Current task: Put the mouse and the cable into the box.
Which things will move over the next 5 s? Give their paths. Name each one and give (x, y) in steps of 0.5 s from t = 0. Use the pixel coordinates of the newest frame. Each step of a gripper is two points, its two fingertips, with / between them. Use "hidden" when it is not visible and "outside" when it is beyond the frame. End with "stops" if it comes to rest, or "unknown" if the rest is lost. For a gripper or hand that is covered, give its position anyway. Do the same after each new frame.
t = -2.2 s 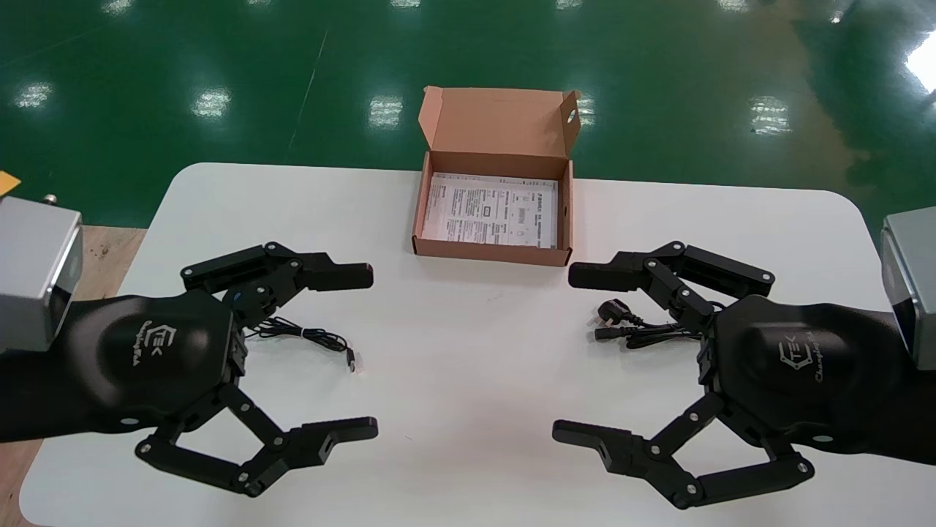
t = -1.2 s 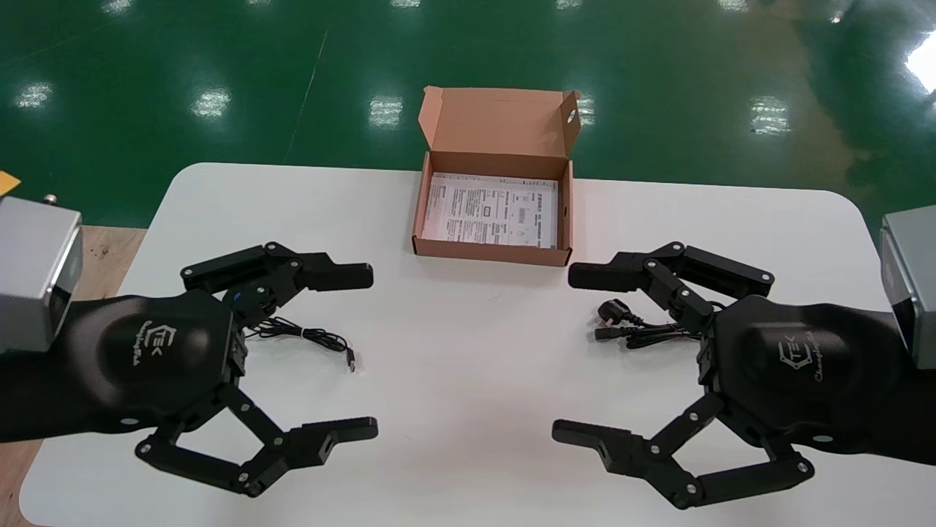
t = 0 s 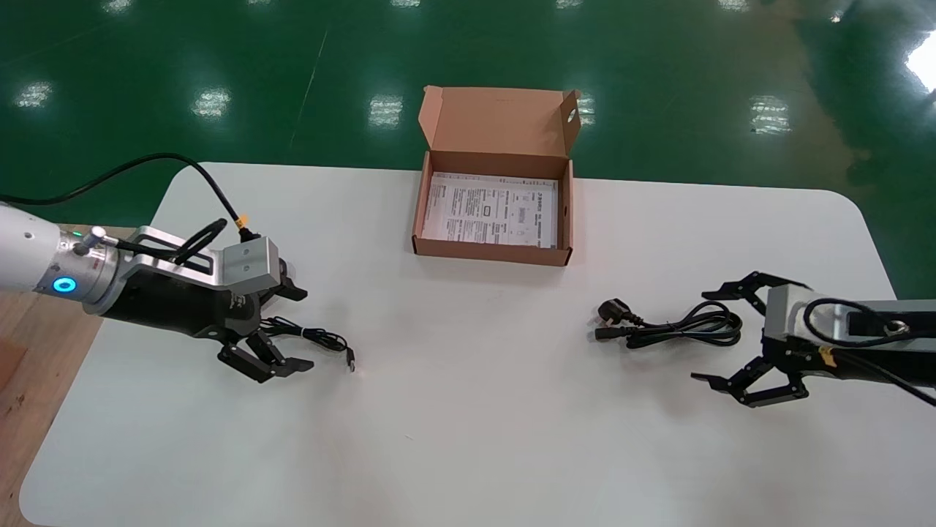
black wired mouse: (259, 281) (259, 281) (259, 281) (259, 281) (259, 281) (261, 272) (270, 228) (275, 202) hidden hidden hidden
black power cable: (668, 324) (668, 324) (668, 324) (668, 322) (667, 320) (666, 306) (660, 249) (626, 207) (551, 188) (491, 178) (497, 204)
robot's left gripper: (307, 361)/(307, 304) (281, 356)/(282, 300) (271, 363)/(273, 309) (271, 362)/(272, 310) (275, 358)/(276, 316) (279, 347)/(279, 328) (281, 286)/(280, 281) outside outside outside outside
robot's right gripper: (703, 363)/(711, 301) (690, 355)/(696, 297) (684, 345)/(689, 288) (684, 340)/(690, 286) (682, 335)/(686, 292) (679, 323)/(681, 303) (677, 293)/(678, 286) (615, 168)/(616, 163) (521, 160)/(522, 155) (507, 186)/(507, 182) (509, 189)/(509, 181)

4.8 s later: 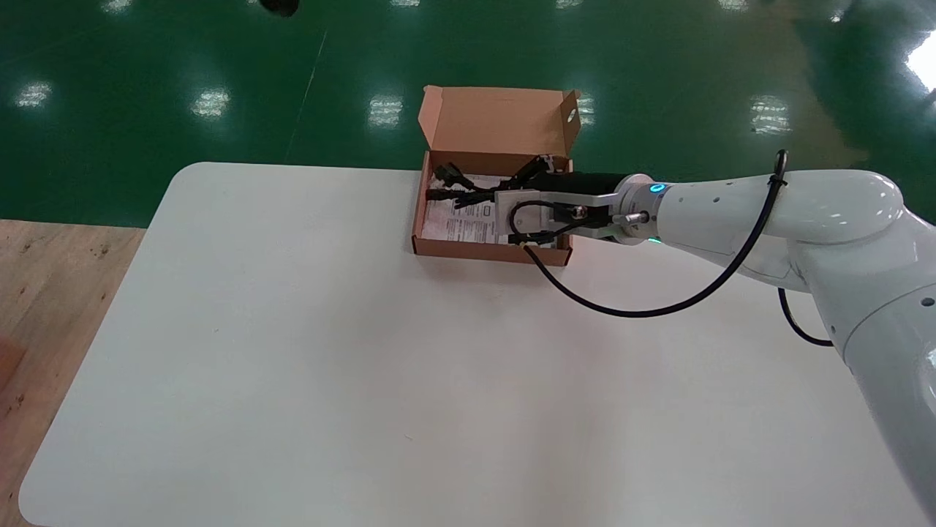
black wired mouse: (279, 1) hidden (384, 120) (425, 133) (447, 143) (449, 187) (472, 186) (477, 190) (480, 191) stops
black power cable: (493, 190) (499, 209) stops
robot's left gripper: outside outside outside (472, 38)/(470, 34) (495, 109)/(493, 105) (493, 182)/(491, 179) (460, 214)/(458, 211) (464, 217)/(457, 209) (472, 222)/(453, 199) (454, 234)/(426, 190) (414, 286)/(391, 213)
robot's right gripper: (507, 192)/(507, 187) (543, 165)/(545, 149) (722, 114)/(744, 70) (885, 107)/(934, 40) outside outside outside (902, 168)/outside (777, 169)/(820, 110) (681, 190)/(720, 130) (613, 252)/(642, 179)

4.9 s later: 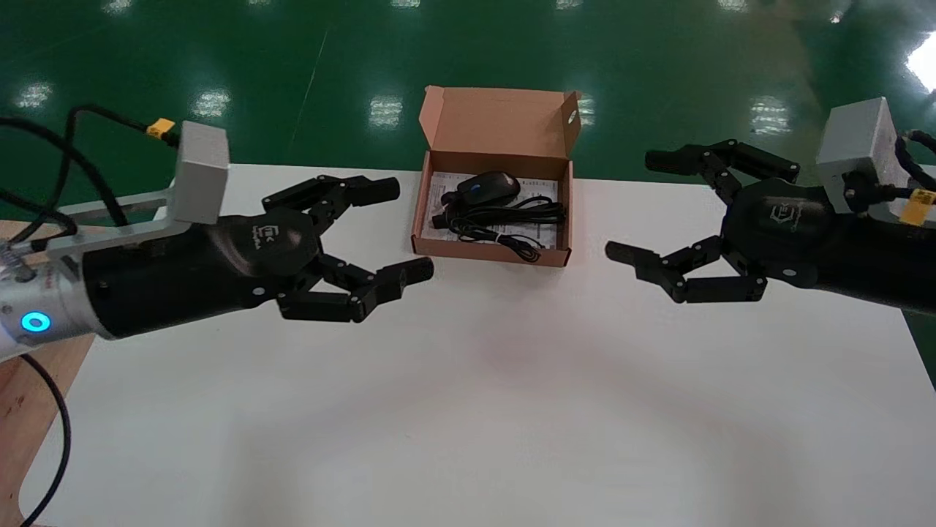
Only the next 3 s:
robot's left gripper: (420, 275)/(396, 206) (369, 402)/(363, 286) (355, 444)/(356, 315) (359, 430)/(358, 305) stops
robot's right gripper: (621, 240)/(652, 170) (579, 380)/(591, 270) (576, 430)/(582, 302) (576, 413)/(585, 292) stops

